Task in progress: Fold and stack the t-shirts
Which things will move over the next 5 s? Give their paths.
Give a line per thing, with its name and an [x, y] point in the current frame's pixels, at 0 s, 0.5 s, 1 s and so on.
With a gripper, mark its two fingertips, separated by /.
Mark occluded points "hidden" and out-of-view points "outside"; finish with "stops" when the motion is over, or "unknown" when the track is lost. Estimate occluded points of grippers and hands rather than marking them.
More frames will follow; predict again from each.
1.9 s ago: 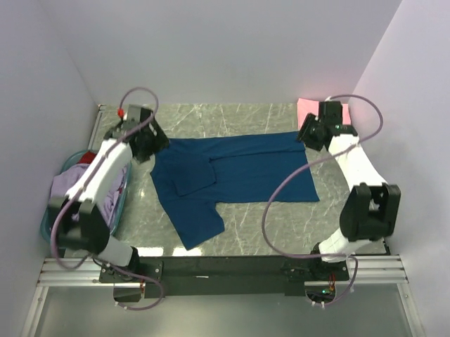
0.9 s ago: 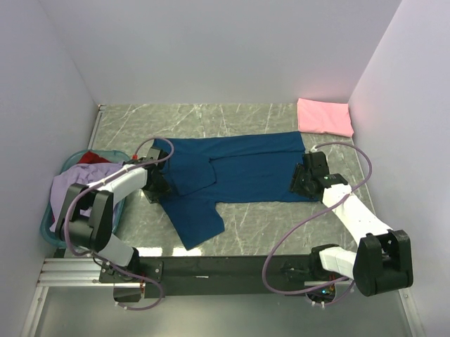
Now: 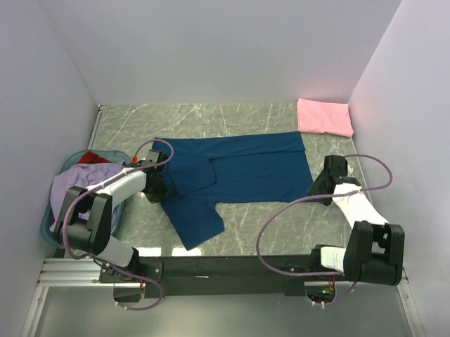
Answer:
robot's left gripper: [162, 201]/[162, 201] [163, 202]/[163, 202] [163, 209]/[163, 209] [157, 201]/[157, 201] [156, 189]/[156, 189] [157, 181]/[157, 181] [157, 179]/[157, 179] [156, 180]/[156, 180] [145, 181]/[160, 171] [161, 209]/[178, 201] [171, 219]/[184, 213]
robot's right gripper: [311, 195]/[318, 200] [311, 197]/[316, 202] [316, 202]/[316, 202] [320, 190]/[320, 190] [319, 179]/[319, 179] [314, 168]/[314, 168] [312, 163]/[312, 163] [307, 162]/[307, 162] [297, 155]/[304, 160] [243, 176]/[250, 178] [212, 204]/[219, 205]

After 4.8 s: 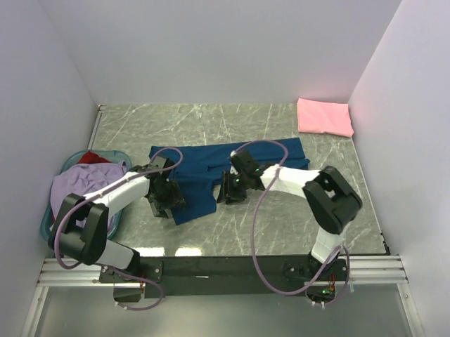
robot's left gripper: [169, 217]/[184, 210] [175, 219]/[177, 218] [176, 175]/[176, 175] [176, 149]/[176, 149] [173, 149]/[173, 149] [179, 138]/[179, 138] [180, 142]/[180, 142] [178, 148]/[178, 148] [178, 154]/[178, 154] stops
robot's right gripper: [218, 201]/[226, 202] [211, 205]/[212, 205] [206, 174]/[206, 174] [211, 152]/[211, 152] [210, 152]/[210, 152] [213, 153]/[213, 153] [215, 151]/[215, 151] [215, 150]/[215, 150] [216, 153]/[216, 153] [215, 159]/[215, 159] [215, 160]/[215, 160]

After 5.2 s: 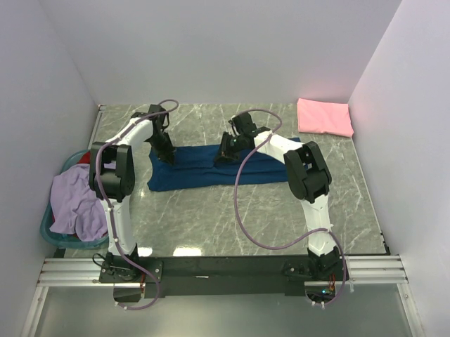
robot's left gripper: [174, 164]/[175, 164] [159, 167]/[172, 162] [157, 185]/[162, 182] [156, 185]/[161, 182] [156, 185]/[162, 182] [156, 185]/[162, 182] [156, 185]/[161, 182] [155, 185]/[161, 182] [154, 185]/[160, 182] stops
robot's right gripper: [214, 161]/[216, 162] [227, 164]/[231, 165] [230, 173]/[232, 173] [234, 172]/[237, 173] [240, 157]/[243, 157] [228, 174]/[230, 174] [239, 154]/[242, 155] [289, 169]/[292, 171] [304, 168]/[310, 176] [300, 175]/[305, 184] [309, 184]/[309, 184]

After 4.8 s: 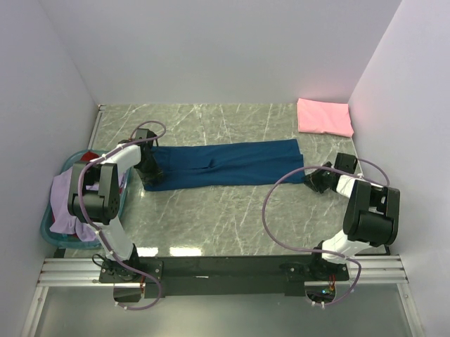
dark blue t-shirt: [225, 165] [225, 171] [225, 173] [225, 173] [224, 173] [222, 173] [221, 175] [215, 189] [211, 193] [210, 191] [209, 188]
robot's left gripper: [153, 185]/[159, 182] [151, 187]/[156, 184] [145, 192]/[160, 184] [171, 181]/[179, 177] [172, 187]/[179, 183] [170, 178]/[183, 171] [175, 179]/[187, 174] [178, 161]/[193, 159] [179, 138]/[199, 142] [173, 120]/[190, 119] [170, 145]/[177, 144]
robot's right gripper: [304, 178]/[305, 181] [313, 190]/[313, 190] [316, 179]/[320, 184] [231, 163]/[235, 165] [216, 173]/[219, 176] [236, 168]/[241, 168] [243, 185]/[248, 184] [209, 224]/[214, 221] [196, 220]/[201, 216] [230, 194]/[236, 193] [233, 203]/[239, 202]

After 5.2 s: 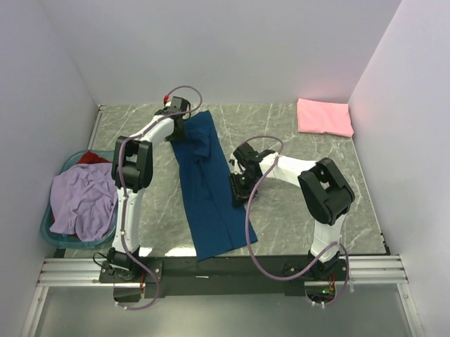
robot's left gripper: [171, 141]/[178, 140] [167, 132]/[183, 131] [181, 124]/[193, 122] [204, 140]/[211, 140] [208, 136]/[218, 136] [202, 133]/[222, 130] [182, 155]/[195, 150] [186, 201]/[194, 197] [187, 214]/[194, 209] [185, 221]/[193, 217] [186, 225]/[196, 220]
robot's right gripper: [233, 206]/[238, 206] [228, 211]/[233, 211] [234, 189]/[240, 189] [241, 192]/[247, 192] [241, 191]/[246, 192] [230, 174]/[238, 176] [209, 149]/[216, 154] [203, 147]/[210, 153] [206, 150]/[206, 150] [210, 141]/[210, 141] [209, 143]/[209, 143]

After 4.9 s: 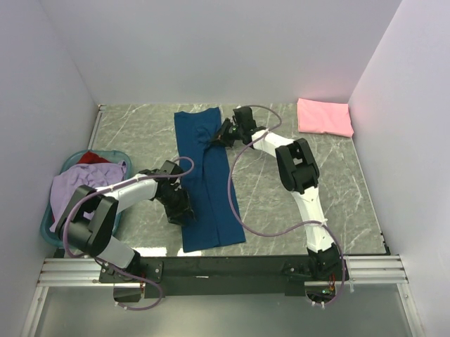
robot's left gripper: [186, 225]/[196, 220] [181, 224]/[198, 217] [186, 212]/[194, 209] [193, 159]/[201, 154] [198, 145]/[202, 141] [199, 145]/[202, 142] [201, 144]/[201, 144] [202, 144]/[202, 144] [200, 152]/[201, 151] [193, 146]/[200, 142] [195, 146]/[199, 144]
robot's right gripper: [209, 142]/[209, 142] [212, 145]/[217, 148] [226, 167]/[231, 168] [225, 176]/[229, 177] [224, 182]/[227, 183] stops

